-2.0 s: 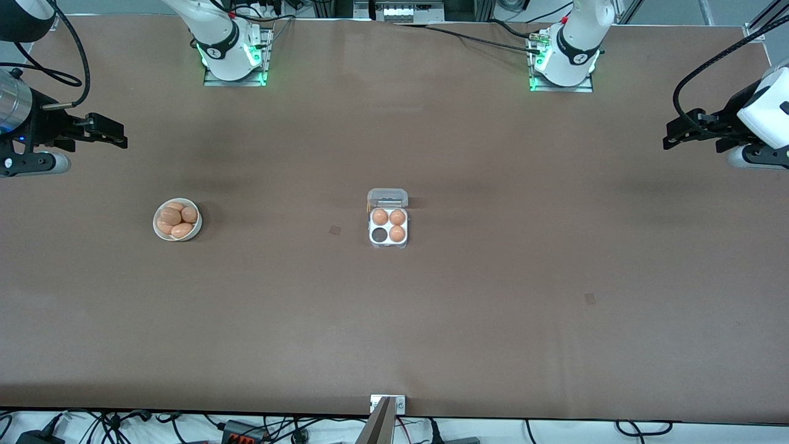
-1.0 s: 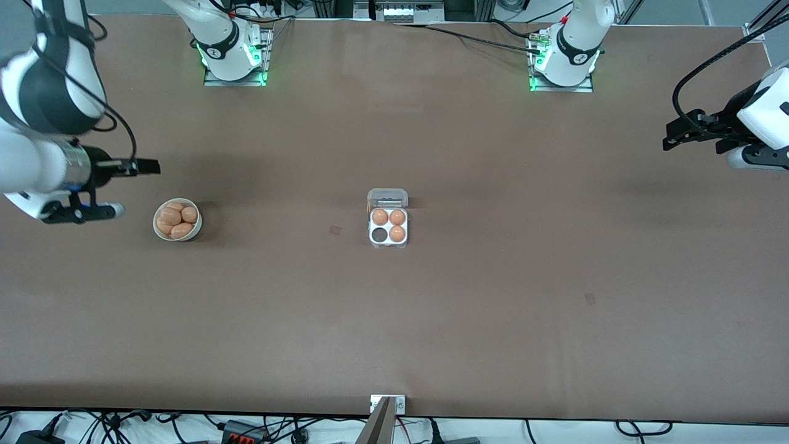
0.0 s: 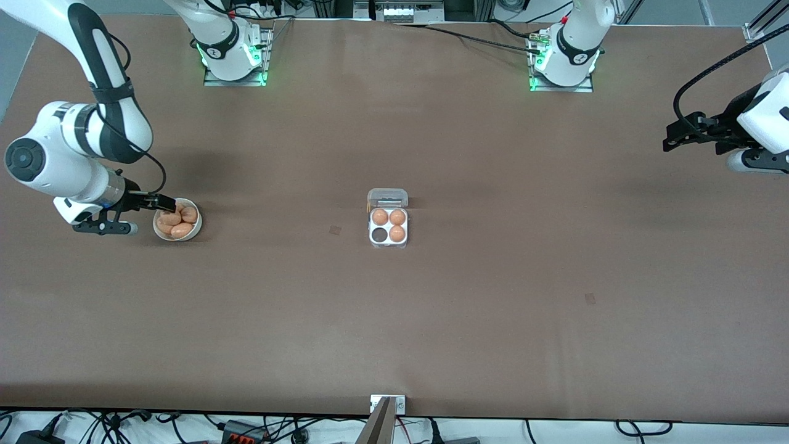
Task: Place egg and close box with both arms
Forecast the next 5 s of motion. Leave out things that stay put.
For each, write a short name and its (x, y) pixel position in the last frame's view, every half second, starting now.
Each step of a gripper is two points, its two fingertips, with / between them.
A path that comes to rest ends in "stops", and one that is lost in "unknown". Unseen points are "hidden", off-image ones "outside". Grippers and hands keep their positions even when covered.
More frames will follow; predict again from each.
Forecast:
brown egg: (170, 216) (170, 216) (170, 216) (170, 216) (169, 215) (191, 217) hidden hidden hidden (380, 231) (380, 232)
robot's right gripper: (138, 207)/(171, 209) (144, 210)/(175, 214) (150, 213)/(179, 219) (159, 214)/(176, 217) (159, 217)/(175, 219) (159, 216)/(178, 216) (255, 228)/(274, 221) (330, 223)/(349, 219) (367, 222)/(386, 221) (366, 230)/(384, 229) (369, 231)/(386, 231)

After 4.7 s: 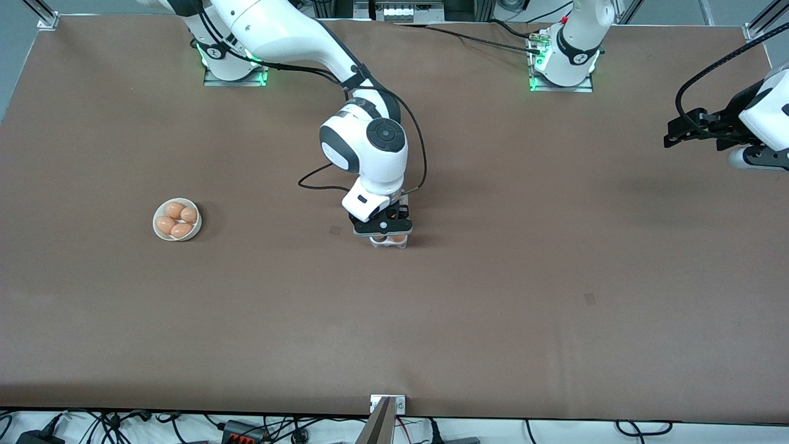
robot's left gripper: (667, 143)/(716, 146) (667, 143)/(716, 146) (667, 143)/(716, 146) (667, 143)/(716, 146) (666, 143)/(715, 146) (661, 146)/(709, 149) (634, 138)/(674, 141) (573, 125)/(605, 128) (497, 130)/(530, 131) (446, 154)/(475, 155) (413, 155)/(420, 155)
robot's right gripper: (367, 232)/(384, 232) (369, 231)/(387, 230) (368, 232)/(385, 231) (361, 230)/(393, 229) (317, 224)/(354, 227) (220, 208)/(266, 207) (117, 189)/(165, 181) (89, 161)/(135, 157) (55, 157)/(104, 155) stops

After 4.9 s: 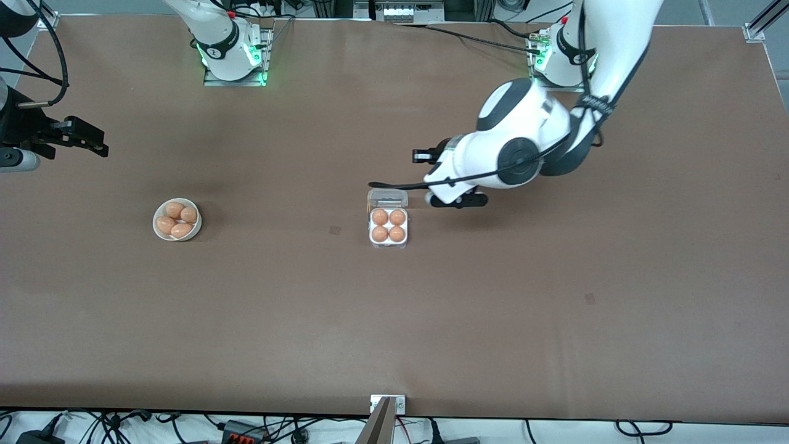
robot's left gripper: (420, 155)/(433, 155) (399, 148)/(400, 149) (389, 159)/(391, 159) (394, 170)/(394, 170) (389, 178)/(389, 178) (390, 180)/(390, 180) (390, 181)/(391, 181) (391, 195)/(391, 195) (390, 204)/(390, 204) (397, 218)/(398, 218) (424, 228)/(441, 228)

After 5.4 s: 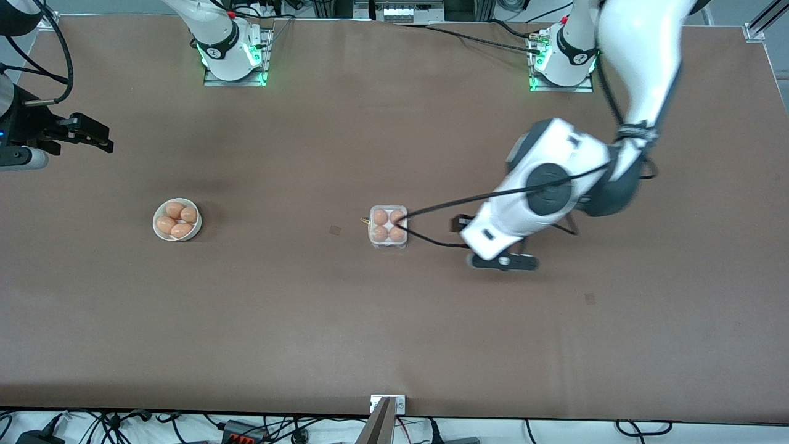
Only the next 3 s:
robot's left gripper: (460, 230)/(498, 232) (530, 221)/(572, 222) (577, 175)/(625, 173) (626, 168)/(675, 161) (626, 166)/(673, 161) (644, 158)/(689, 152) (643, 154)/(688, 148)

